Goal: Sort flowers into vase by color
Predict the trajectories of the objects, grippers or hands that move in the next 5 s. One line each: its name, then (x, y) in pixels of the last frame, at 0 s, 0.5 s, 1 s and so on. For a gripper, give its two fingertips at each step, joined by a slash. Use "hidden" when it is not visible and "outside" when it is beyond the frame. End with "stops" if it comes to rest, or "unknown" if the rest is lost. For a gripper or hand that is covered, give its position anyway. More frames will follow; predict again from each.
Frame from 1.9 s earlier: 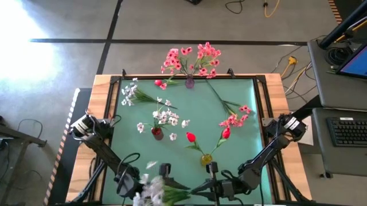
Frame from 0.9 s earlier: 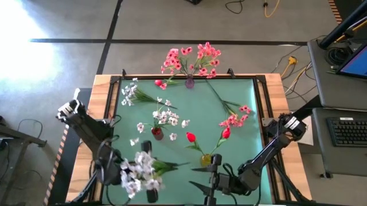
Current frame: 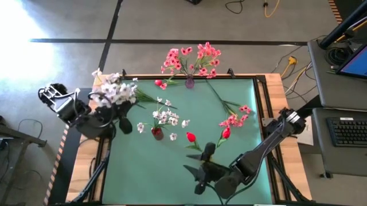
white flower bunch: (116, 93) (125, 93) (126, 97) (130, 99) (135, 101) (141, 104) (145, 108) (150, 111) (153, 112) (152, 114) (154, 116)
robot's left gripper: (138, 99)/(138, 99) (140, 103)/(140, 103) (144, 108)/(144, 108) (149, 112)/(149, 112) (149, 116)/(149, 116) (152, 118)/(152, 118) (155, 120)/(155, 120) (157, 122)/(157, 122) (158, 122)/(158, 122) (158, 123)/(158, 123) (159, 122)/(161, 126)
robot's right gripper: (184, 165)/(186, 156) (195, 145)/(196, 137) (199, 127)/(200, 119) stops

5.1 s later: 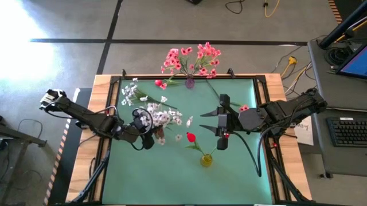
robot's left gripper: (158, 121)/(161, 126) (156, 117)/(158, 123) (157, 120)/(157, 120) (156, 121)/(156, 121) (157, 121)/(157, 121) (155, 119)/(157, 124) (149, 116)/(152, 123) (140, 106)/(143, 114) (139, 100)/(143, 108) (136, 95)/(141, 104) (131, 90)/(136, 98)
robot's right gripper: (200, 125)/(200, 117) (200, 124)/(200, 117) (200, 125)/(200, 117) (199, 125)/(200, 117) (198, 126)/(198, 118) (197, 120)/(198, 113) (197, 110)/(199, 103) (208, 96)/(211, 90) (222, 88)/(229, 81) (221, 97)/(227, 91) (220, 104)/(226, 100)

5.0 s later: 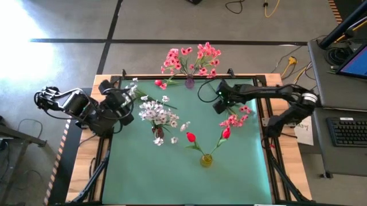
pink flower bunch: (232, 112) (231, 111) (236, 115) (237, 115) (233, 109) (230, 105) (227, 104) (224, 104) (220, 88) (216, 69) (214, 54)
robot's left gripper: (131, 90)/(136, 98) (128, 86)/(134, 93) (128, 86)/(134, 93) (144, 99)/(148, 108) (159, 101)/(161, 111) (178, 93)/(179, 103) (181, 87)/(181, 96) (179, 96)/(179, 96) (181, 97)/(181, 97) (174, 92)/(174, 92) (161, 80)/(161, 80)
robot's right gripper: (220, 104)/(226, 100) (221, 103)/(223, 101) (226, 108)/(226, 108) (227, 108)/(227, 108) (222, 98)/(222, 98) (211, 102)/(211, 102) (206, 103)/(206, 103) (204, 103)/(204, 103) (203, 97)/(204, 90) (215, 89)/(217, 77) (217, 97)/(217, 84)

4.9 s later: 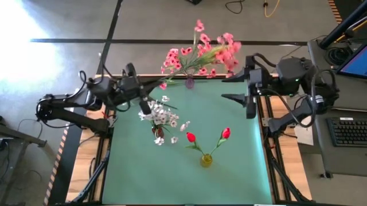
pink flower bunch: (213, 54) (219, 53) (224, 52) (227, 53) (228, 57) (222, 62) (209, 62) (204, 59) (202, 55) (203, 49) (201, 48)
robot's left gripper: (162, 80)/(162, 80) (165, 80)/(165, 80) (175, 85)/(175, 85) (181, 87)/(181, 87) (181, 86)/(181, 86) (180, 87)/(181, 93) (163, 95)/(165, 104) (148, 96)/(151, 104) (146, 98)/(149, 106) (144, 95)/(148, 103) (144, 95)/(148, 103)
robot's right gripper: (221, 95)/(221, 83) (192, 93)/(194, 80) (187, 85)/(189, 73) (184, 79)/(188, 68) (185, 76)/(185, 76) (184, 80)/(184, 79) (189, 83)/(189, 83) (189, 75)/(189, 75) (185, 76)/(185, 76) (189, 64)/(189, 64) (186, 63)/(186, 63)

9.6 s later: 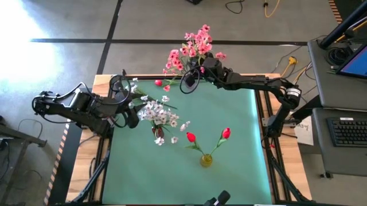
robot's right gripper: (188, 63)/(188, 62) (186, 64)/(189, 61) (186, 64)/(189, 61) (187, 67)/(192, 62) (187, 69)/(194, 62) (188, 66)/(191, 63) (188, 64)/(188, 64) (187, 68)/(187, 68) (188, 70)/(189, 68) (186, 74)/(192, 67) (187, 71)/(191, 66)

